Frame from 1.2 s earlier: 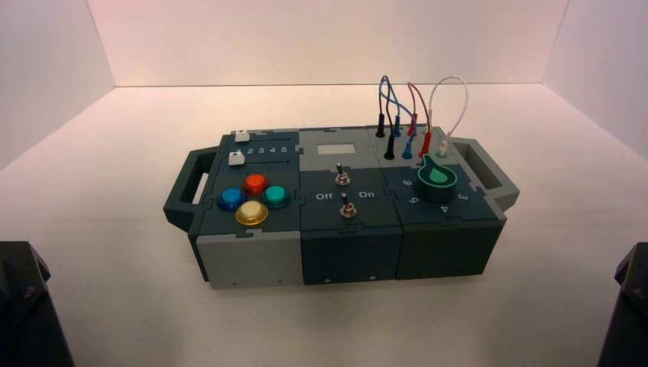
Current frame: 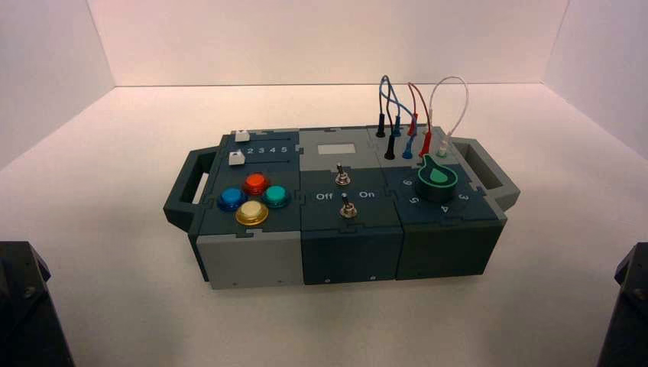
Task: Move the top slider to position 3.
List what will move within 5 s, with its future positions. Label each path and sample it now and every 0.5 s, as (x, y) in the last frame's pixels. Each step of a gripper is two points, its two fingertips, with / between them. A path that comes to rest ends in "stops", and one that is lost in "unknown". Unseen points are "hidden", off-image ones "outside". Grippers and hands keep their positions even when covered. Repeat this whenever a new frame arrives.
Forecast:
white slider knob: (242, 136) (242, 136) (242, 136) (242, 136) (242, 136) (242, 136) (242, 136) (250, 135) (256, 135) (260, 135) (262, 135)
left gripper: outside outside (163, 65)/(168, 64) (191, 100)/(196, 98) (207, 118)/(212, 117) (219, 126)/(224, 125) (232, 137)/(236, 136) (239, 138)/(243, 137) (245, 139)/(249, 138) (248, 141)/(253, 140) (251, 141)/(255, 140)

